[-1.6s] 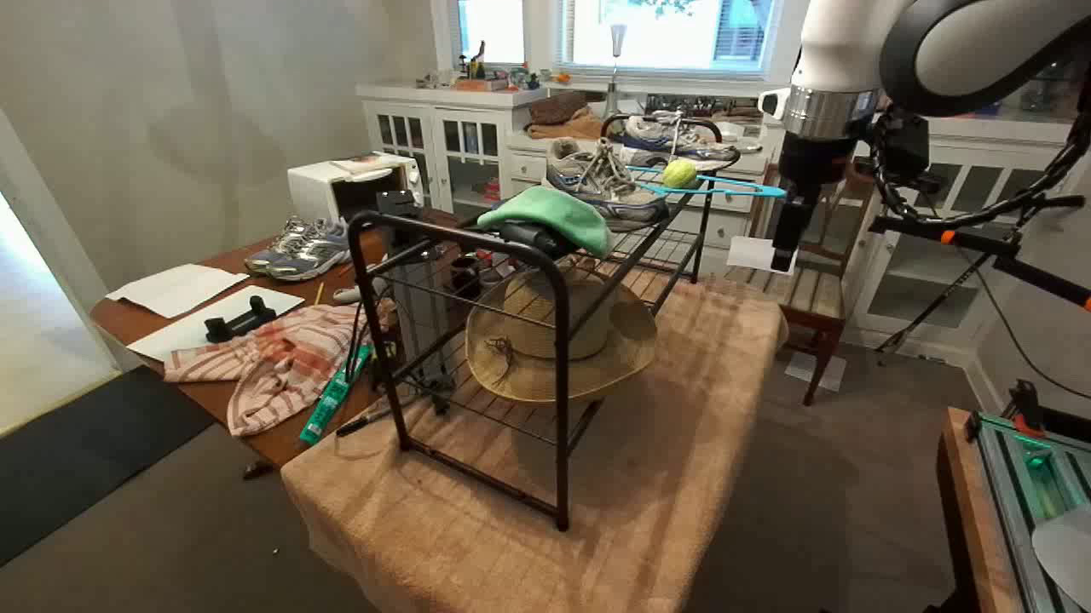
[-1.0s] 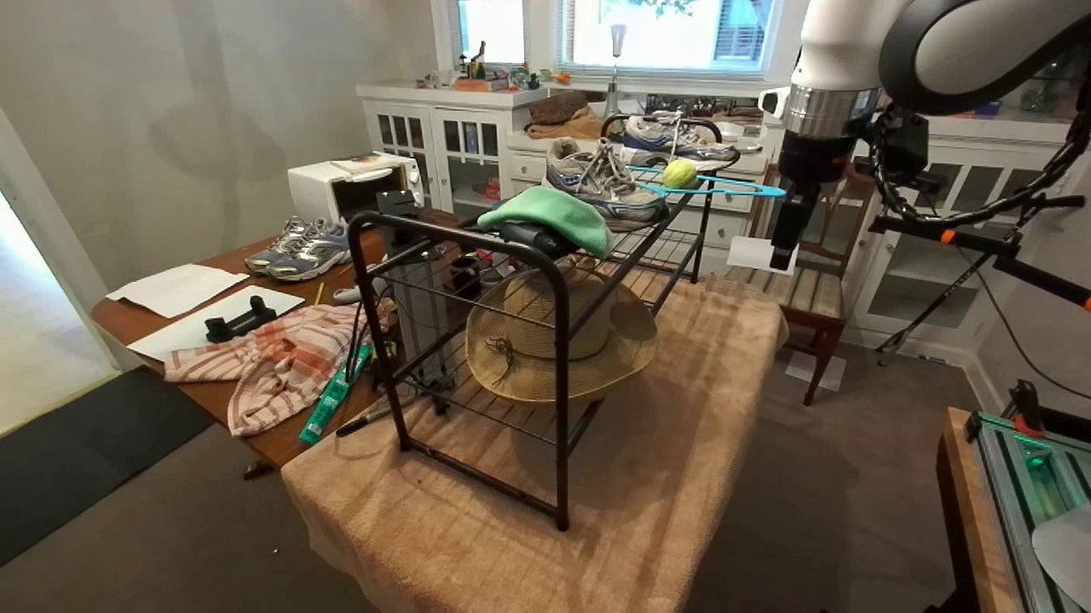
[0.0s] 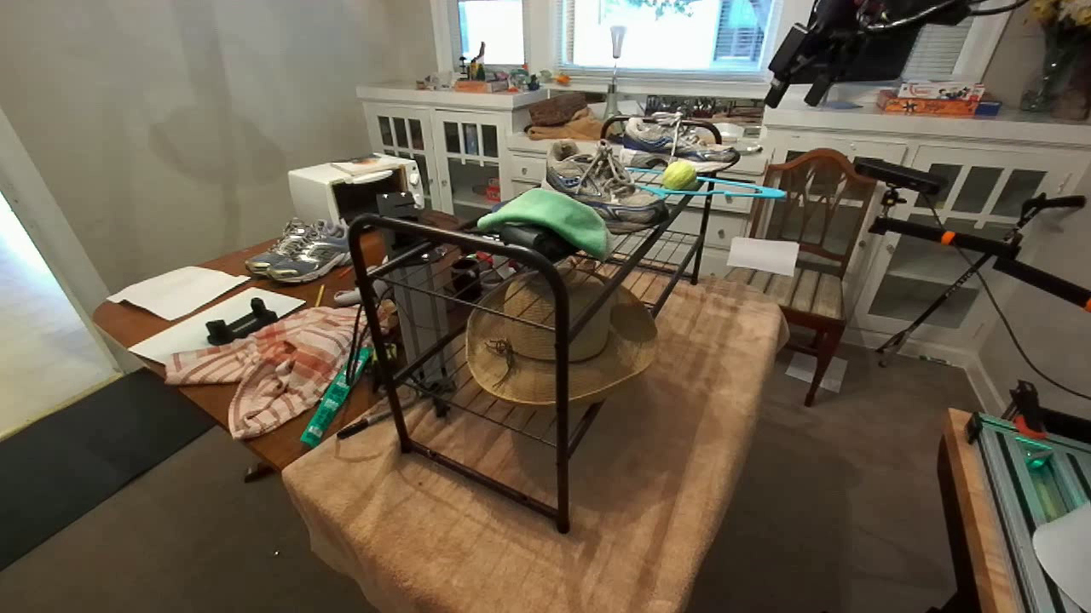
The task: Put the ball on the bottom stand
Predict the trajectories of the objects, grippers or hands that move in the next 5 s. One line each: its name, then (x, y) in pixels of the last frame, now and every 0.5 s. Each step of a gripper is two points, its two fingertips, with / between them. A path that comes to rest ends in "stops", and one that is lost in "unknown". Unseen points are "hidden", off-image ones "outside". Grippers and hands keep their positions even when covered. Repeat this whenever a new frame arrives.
yellow tennis ball: (680, 174) (680, 174) (680, 174) (680, 174) (680, 174) (680, 174) (680, 174) (680, 174) (684, 170) (698, 158) (710, 179)
gripper: (810, 103)/(773, 106) (755, 122)/(718, 126) (724, 147)/(687, 153) (715, 153)/(679, 159) (715, 151)/(679, 157) (712, 155)/(676, 160) (706, 165)/(670, 169) (699, 170)/(668, 174) (694, 174)/(670, 177) (710, 155)/(685, 159) (747, 176)/(722, 183)

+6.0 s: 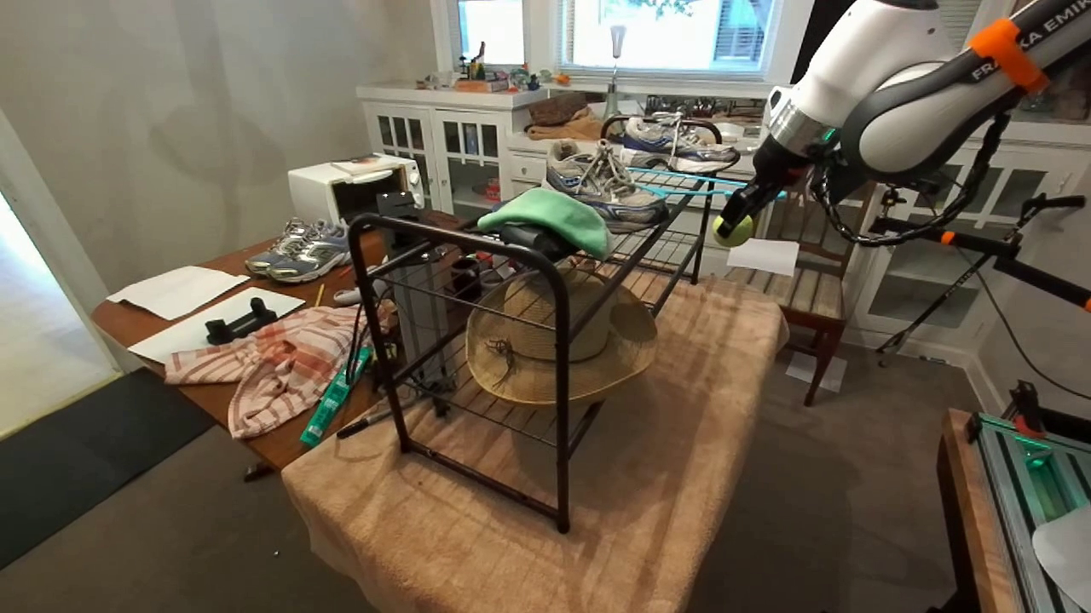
yellow tennis ball: (733, 228) (720, 238) (700, 246) (680, 249) (664, 253) (656, 258) stops
gripper: (742, 221)/(722, 234) (731, 228)/(713, 241) (707, 239)/(688, 251) (687, 244)/(669, 256) (672, 248)/(654, 260) (664, 252)/(646, 265) (672, 246)/(646, 264) (703, 258)/(676, 278) (737, 250)/(712, 274) (769, 224)/(750, 250) (826, 143)/(811, 164)

